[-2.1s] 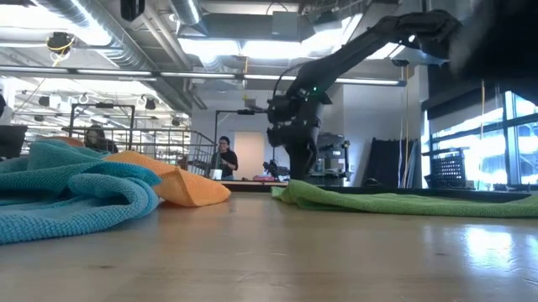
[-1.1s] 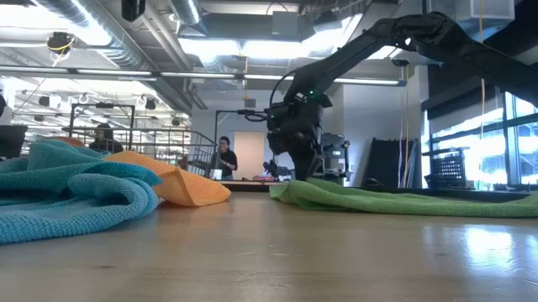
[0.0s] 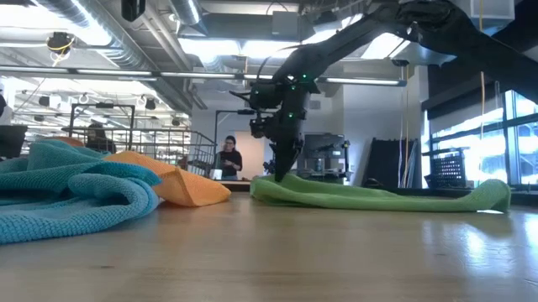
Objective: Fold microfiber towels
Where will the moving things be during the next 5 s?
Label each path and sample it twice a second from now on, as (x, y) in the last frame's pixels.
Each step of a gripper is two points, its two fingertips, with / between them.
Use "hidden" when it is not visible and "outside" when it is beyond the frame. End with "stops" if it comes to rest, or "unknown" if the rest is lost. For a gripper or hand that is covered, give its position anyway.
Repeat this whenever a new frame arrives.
green microfiber towel: (363, 197) (363, 198) (367, 199) (374, 199) (374, 200) (375, 200) (376, 200) (375, 200) (372, 201) (366, 201) (362, 200)
robot's right gripper: (278, 181)/(279, 181) (283, 174)/(289, 170) (292, 192)/(298, 197) (313, 187)/(317, 193) (246, 174)/(247, 178) (280, 200)/(277, 203) (283, 185)/(281, 187) (267, 176)/(265, 183) (258, 193)/(257, 203) (236, 197)/(240, 197) (274, 153)/(276, 161)

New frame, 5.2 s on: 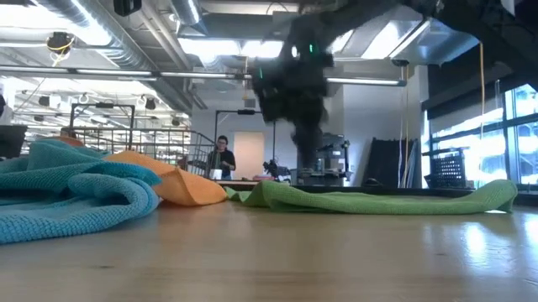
green microfiber towel: (360, 200) (350, 198) (340, 197) (340, 197) (340, 197) (340, 197) (340, 197) (337, 194) (327, 183) (318, 180) (314, 177)
robot's right gripper: (310, 160)/(310, 171) (361, 209)/(362, 215) (330, 195)/(333, 197) (360, 138)/(363, 144) (434, 143)/(441, 156) (455, 168)/(460, 178) (446, 187)/(450, 196) (403, 153)/(408, 162) (354, 131)/(354, 132) (340, 139)/(341, 141) (333, 126)/(339, 136)

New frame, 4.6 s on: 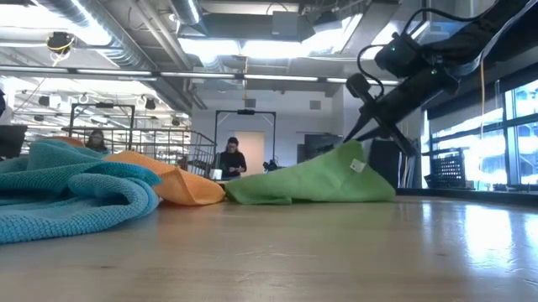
green microfiber towel: (316, 180) (313, 177) (311, 176) (312, 177) (312, 177) (312, 177) (312, 177) (304, 176) (296, 175) (292, 174) (291, 172)
robot's left gripper: outside outside (283, 78)/(282, 77) (285, 143)/(284, 142) (282, 177)/(281, 177) (282, 196)/(277, 200) (292, 204)/(289, 208) (289, 174)/(288, 174) (295, 122)/(295, 122) (287, 119)/(287, 119) (287, 120)/(287, 120)
robot's right gripper: (343, 143)/(345, 146) (330, 121)/(335, 131) (333, 126)/(340, 136) (336, 130)/(342, 138) (335, 130)/(342, 138) (335, 128)/(341, 137) (334, 127)/(340, 136) (337, 129)/(343, 139) (377, 153)/(384, 163) (367, 147)/(368, 152) (360, 158)/(353, 155)

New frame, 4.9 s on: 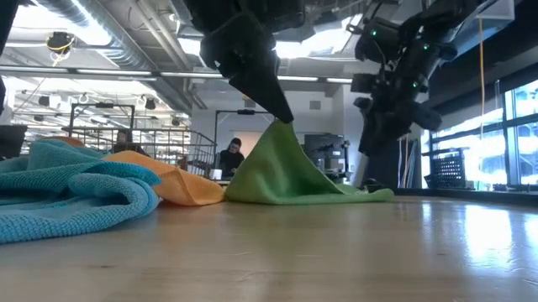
green microfiber towel: (292, 174) (288, 167) (286, 167) (284, 166) (281, 155) (279, 156) (280, 156) (291, 158) (302, 161) (298, 167) (294, 172)
robot's left gripper: (287, 120)/(287, 120) (286, 97)/(286, 97) (284, 102)/(284, 102) (279, 94)/(279, 94) (268, 64)/(268, 64) (264, 67)/(264, 67) (256, 73)/(256, 73) (246, 80)/(246, 80) (228, 123)/(228, 123) (227, 132)/(227, 132) (227, 135)/(227, 135)
robot's right gripper: (367, 157)/(360, 153) (332, 140)/(324, 139) (293, 114)/(288, 119) (286, 146)/(286, 146) (304, 167)/(304, 164) (340, 190)/(338, 187) (351, 185)/(351, 185) (384, 146)/(383, 146) (373, 129)/(373, 129) (361, 158)/(361, 158) (357, 159)/(357, 159)

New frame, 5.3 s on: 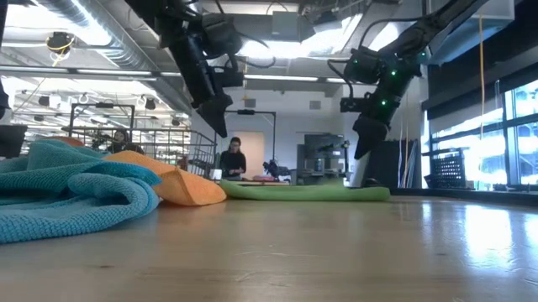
green microfiber towel: (303, 192) (303, 193) (303, 193) (303, 194) (314, 195) (355, 198) (355, 198) (355, 198) (355, 198) (359, 199) (367, 200)
robot's left gripper: (224, 135)/(225, 136) (218, 124)/(219, 125) (218, 102)/(219, 103) (218, 103)/(219, 104) (219, 99)/(221, 99) (224, 95)/(227, 94) (276, 115)/(277, 112) (291, 171)/(293, 169) (286, 188)/(288, 187) (289, 180)/(291, 180) (294, 180)/(297, 178)
robot's right gripper: (356, 159)/(357, 157) (357, 163)/(360, 165) (375, 191)/(376, 192) (386, 174)/(389, 177) (375, 208)/(378, 210) (422, 198)/(423, 199) (367, 183)/(368, 184) (353, 191)/(354, 193) (355, 191)/(356, 193) (383, 202)/(383, 204) (421, 196)/(420, 198)

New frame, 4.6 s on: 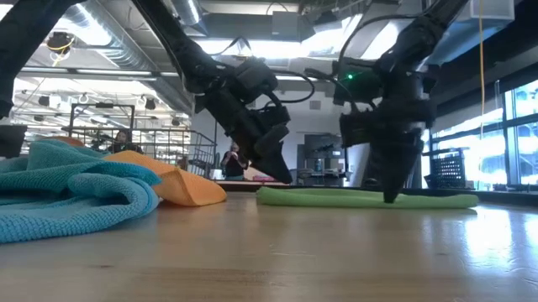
green microfiber towel: (360, 199) (369, 200) (378, 202) (382, 203) (383, 203) (381, 202) (380, 202) (379, 202) (376, 201) stops
robot's left gripper: (288, 180)/(291, 180) (297, 179)/(299, 177) (296, 180)/(298, 180) (301, 182)/(303, 181) (297, 201)/(299, 201) (309, 191)/(311, 190) (309, 179)/(312, 177) (312, 194)/(316, 193) (312, 199)/(315, 198) (308, 203)/(311, 202) (288, 196)/(290, 195)
robot's right gripper: (392, 202)/(391, 204) (407, 189)/(407, 190) (346, 196)/(346, 196) (358, 204)/(357, 204) (360, 203)/(359, 203) (365, 191)/(365, 191) (335, 173)/(335, 173) (334, 201)/(334, 201) (328, 197)/(328, 197) (334, 197)/(335, 197) (332, 178)/(333, 178)

